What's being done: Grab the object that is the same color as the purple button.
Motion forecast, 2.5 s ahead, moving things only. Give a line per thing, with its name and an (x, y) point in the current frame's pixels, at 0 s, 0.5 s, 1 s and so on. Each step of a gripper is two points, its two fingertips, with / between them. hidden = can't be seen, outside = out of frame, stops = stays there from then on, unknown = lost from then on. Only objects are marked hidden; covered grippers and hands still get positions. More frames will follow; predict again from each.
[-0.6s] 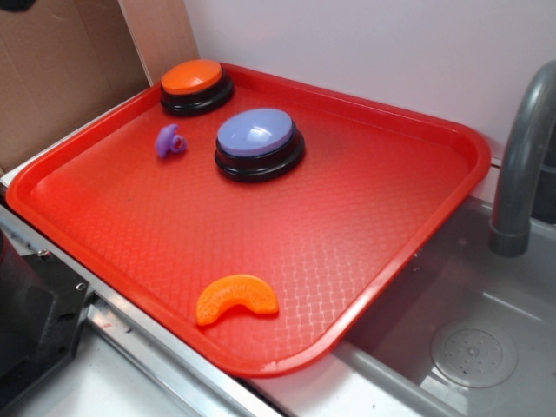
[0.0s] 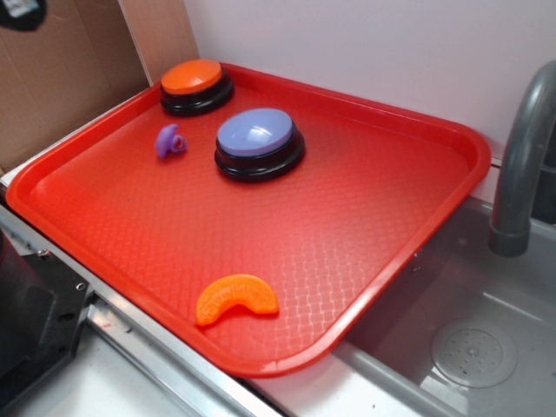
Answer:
small purple toy: (170, 142) (170, 142) (170, 142) (170, 142) (166, 145) (162, 150)
robot's right gripper: outside/(34, 26) (15, 63)/(88, 49) (80, 103)/(143, 78) (120, 144)/(174, 118) (146, 151)/(181, 132) (155, 152)/(179, 141)

